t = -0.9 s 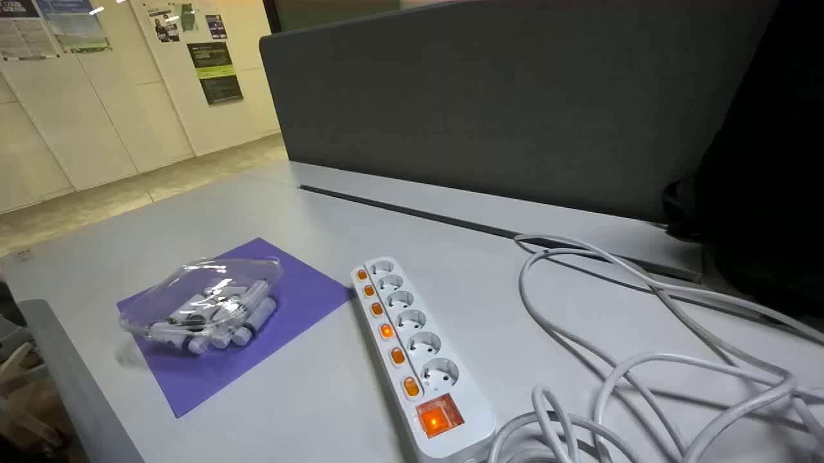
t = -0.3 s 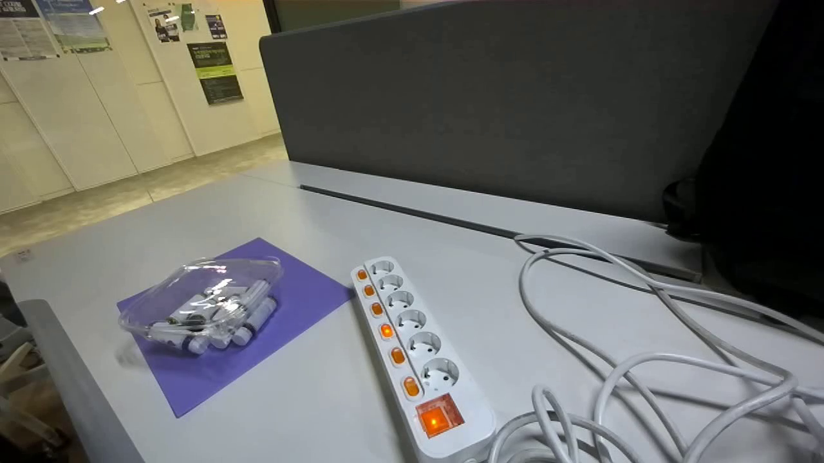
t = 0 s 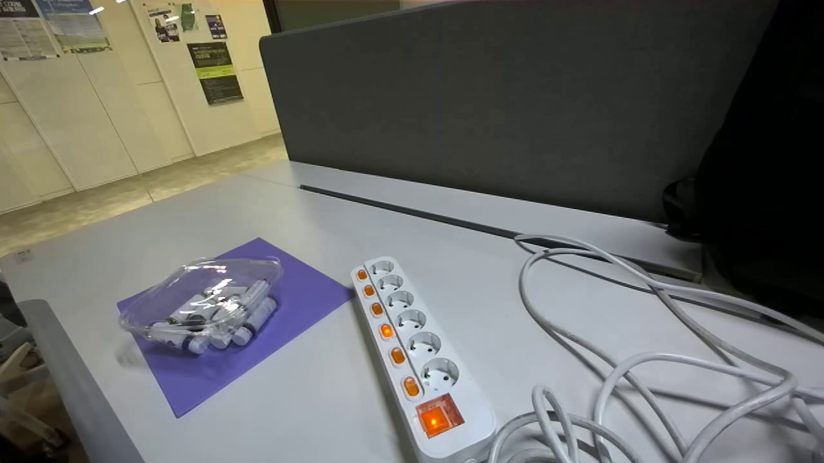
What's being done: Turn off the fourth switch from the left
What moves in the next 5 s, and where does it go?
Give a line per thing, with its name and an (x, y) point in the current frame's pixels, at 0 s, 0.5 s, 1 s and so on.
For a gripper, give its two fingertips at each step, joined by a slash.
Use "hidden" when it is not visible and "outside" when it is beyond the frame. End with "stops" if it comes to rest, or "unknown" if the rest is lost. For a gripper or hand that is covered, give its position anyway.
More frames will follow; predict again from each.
gripper: outside outside/(216, 8) (355, 165)/(327, 150) (371, 251)/(343, 220) (378, 262)/(348, 230) (395, 332)/(377, 305) (393, 326)/(392, 324) (390, 329)/(390, 329) (392, 333)/(391, 332) stops

